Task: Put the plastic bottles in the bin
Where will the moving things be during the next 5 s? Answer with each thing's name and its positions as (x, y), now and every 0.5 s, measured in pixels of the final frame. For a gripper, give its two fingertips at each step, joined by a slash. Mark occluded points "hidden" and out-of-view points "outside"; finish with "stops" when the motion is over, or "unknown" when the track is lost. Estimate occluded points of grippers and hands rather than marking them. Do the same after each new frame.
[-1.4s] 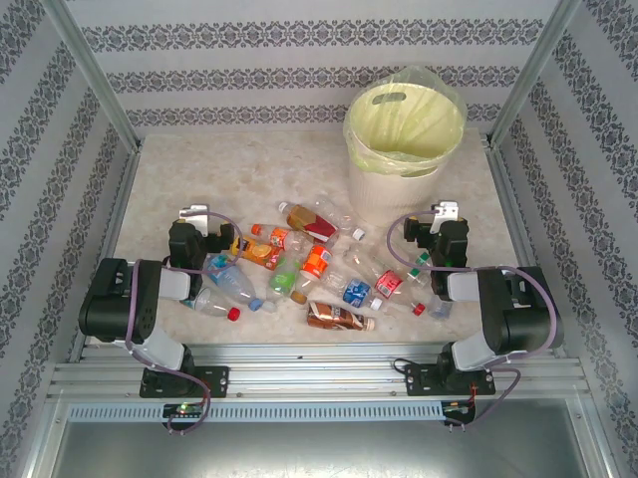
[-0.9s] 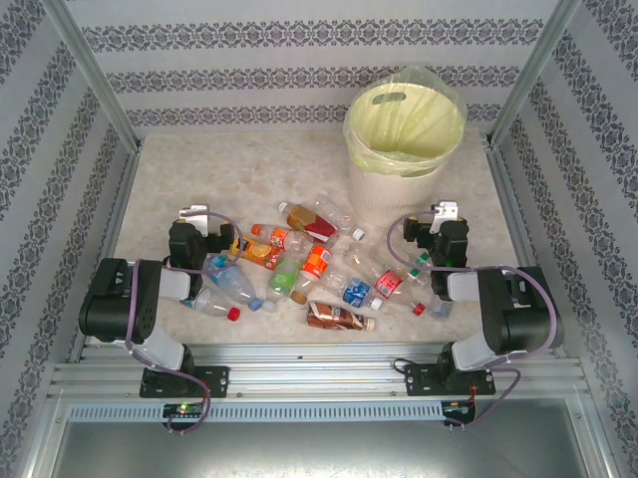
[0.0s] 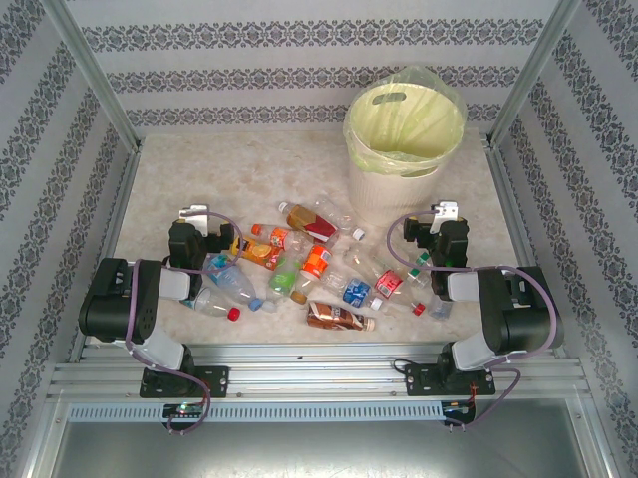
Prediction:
brown coffee bottle: (339, 318) (339, 318) (339, 318) (339, 318) (339, 318) (339, 318) (339, 318) (339, 318) (339, 319) (339, 322) (342, 300)
robot's left gripper: (192, 219)/(225, 220) (189, 218)/(223, 219) (193, 189)/(231, 188) (235, 203)/(265, 217) (246, 235)/(269, 252) (248, 245)/(270, 262) (248, 245)/(270, 262) (246, 241)/(269, 258) (245, 240)/(269, 256) (244, 240)/(269, 255) (250, 235)/(272, 250)
robot's right gripper: (415, 215)/(449, 216) (416, 211)/(451, 212) (404, 210)/(442, 210) (364, 245)/(400, 236) (332, 295)/(357, 277) (323, 323)/(341, 300) (322, 332)/(339, 304) (319, 332)/(336, 303) (315, 334)/(332, 305) (317, 329)/(329, 308) (320, 309)/(334, 293)

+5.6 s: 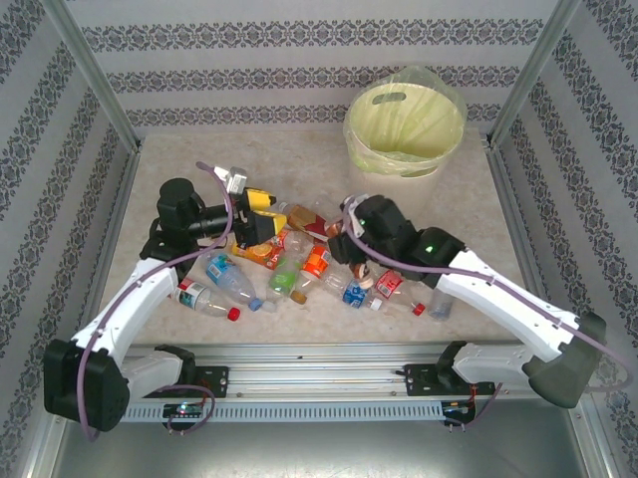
brown coffee bottle: (349, 254) (375, 193) (401, 132) (414, 109) (410, 128) hidden hidden hidden hidden hidden hidden
robot's left gripper: (276, 199)/(286, 217) (283, 190)/(285, 210) (282, 190)/(283, 211) (272, 185)/(280, 207) (270, 186)/(281, 206) (270, 192)/(284, 209) (271, 196)/(286, 212) (275, 199)/(289, 216) (293, 220)/(308, 239) (281, 250)/(297, 269) (274, 255)/(292, 275)
robot's right gripper: (333, 240)/(351, 233) (369, 165)/(390, 162) (397, 106)/(417, 108) (412, 86)/(432, 90) (403, 116)/(421, 119) (393, 144)/(413, 147) (390, 132)/(420, 136) (406, 112)/(440, 116) (394, 189)/(427, 186) (358, 270)/(382, 259) (341, 288)/(365, 273)

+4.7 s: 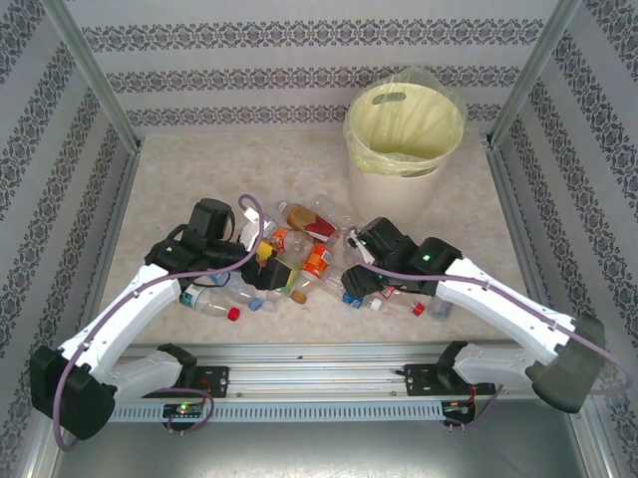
blue-label bottle with white cap: (350, 289) (350, 289) (350, 290) (349, 292) (348, 294) (351, 279) (356, 262) (369, 218) (383, 160) (399, 114) (407, 112)
robot's left gripper: (277, 255)/(295, 273) (273, 255)/(291, 275) (272, 254)/(290, 275) (272, 254)/(290, 275) (272, 254)/(290, 275) (276, 245)/(294, 267) (292, 217)/(306, 240) (300, 202)/(311, 225) (297, 196)/(308, 219) (296, 196)/(308, 219) (289, 193)/(306, 212)
robot's right gripper: (348, 280)/(373, 267) (340, 294)/(363, 277) (341, 298)/(362, 280) (339, 304)/(360, 285) (336, 305)/(358, 287) (339, 298)/(357, 285) (345, 273)/(365, 264) (351, 224)/(373, 218) (368, 159)/(392, 157) (390, 103)/(415, 104) (396, 116)/(418, 119)

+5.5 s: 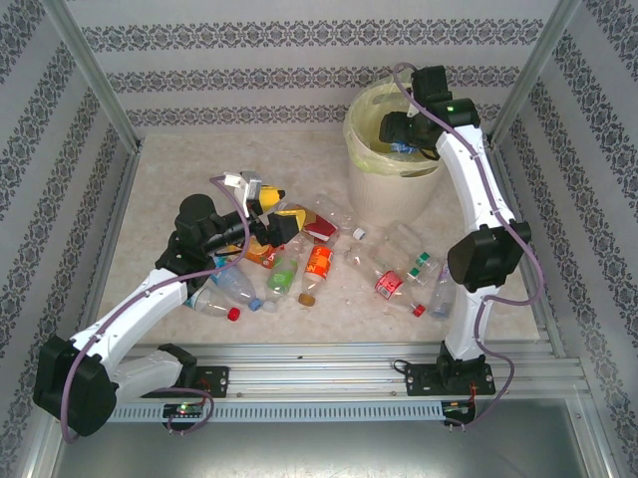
slim bluish clear bottle: (446, 286) (446, 286) (446, 286) (446, 286) (446, 286) (446, 286) (446, 286) (447, 286) (457, 268) (460, 212) (436, 141)
robot's left gripper: (285, 192)/(304, 211) (286, 194)/(304, 213) (294, 197)/(310, 216) (316, 222)/(329, 239) (332, 246)/(346, 263) (334, 249)/(348, 266) (334, 250)/(348, 267) (334, 251)/(349, 267) (334, 250)/(349, 267) (322, 232)/(335, 251) (296, 205)/(311, 221)
robot's right gripper: (389, 131)/(417, 136) (391, 126)/(422, 132) (422, 118)/(457, 125) (450, 199)/(481, 213) (439, 261)/(464, 275) (441, 266)/(466, 282) (441, 267)/(466, 283) (442, 267)/(462, 281) (454, 251)/(469, 261) (459, 193)/(475, 201) (431, 114)/(450, 119)

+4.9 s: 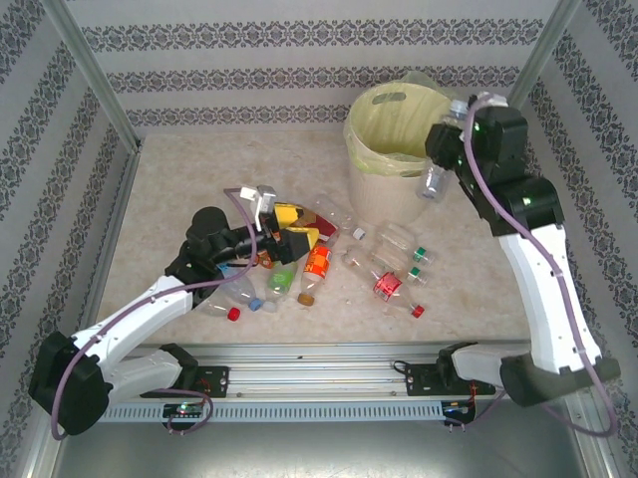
slim bluish clear bottle: (443, 149) (409, 108) (401, 124) hidden hidden hidden hidden hidden hidden hidden hidden
red-label cola bottle: (382, 282) (382, 282) (382, 282) (382, 282) (382, 282) (382, 282) (382, 282) (382, 282) (378, 284) (369, 286) (368, 261)
robot's left gripper: (303, 211)/(317, 229) (285, 194)/(299, 208) (283, 193)/(297, 207) (285, 196)/(299, 208) (292, 200)/(305, 213) (299, 222)/(312, 232) (308, 249)/(322, 258) (306, 252)/(322, 263) (306, 251)/(322, 262) (305, 249)/(321, 261) (304, 243)/(319, 258)
robot's right gripper: (439, 129)/(458, 134) (404, 81)/(423, 83) (389, 110)/(407, 110) (381, 121)/(409, 124) (393, 121)/(422, 123) (385, 196)/(416, 191) (370, 260)/(399, 253) (363, 271)/(391, 265) (362, 281)/(389, 275) (353, 285)/(379, 280) (352, 272)/(372, 268)

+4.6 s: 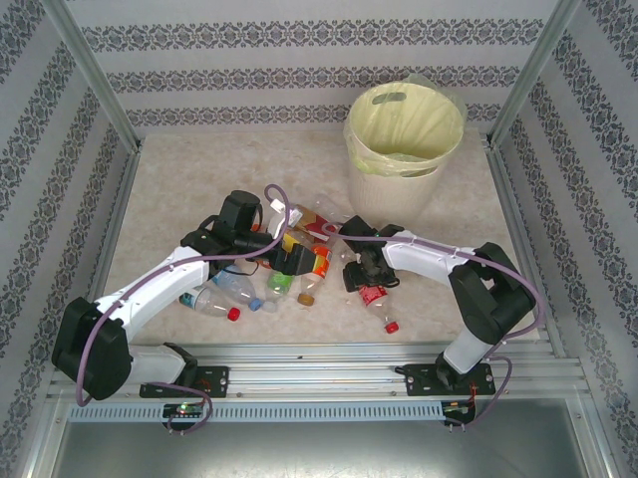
red-label cola bottle: (367, 286) (368, 255) (369, 223) (370, 173) (392, 130) (418, 90) (420, 109) (413, 134) hidden hidden (427, 153)
robot's left gripper: (305, 249)/(321, 261) (304, 240)/(318, 256) (311, 205)/(324, 225) (310, 187)/(322, 207) (306, 188)/(318, 206) (304, 188)/(317, 205) (292, 197)/(310, 219) (292, 205)/(311, 227) (293, 207)/(312, 229) (302, 214)/(317, 236) (309, 218)/(323, 235)
robot's right gripper: (353, 284)/(376, 279) (351, 269)/(371, 265) (349, 220)/(370, 217) (353, 162)/(375, 159) (382, 104)/(405, 105) (412, 70)/(435, 75) (409, 98)/(429, 103) (398, 121)/(425, 129) (407, 113)/(437, 120) (413, 162)/(446, 166) (392, 233)/(423, 234)

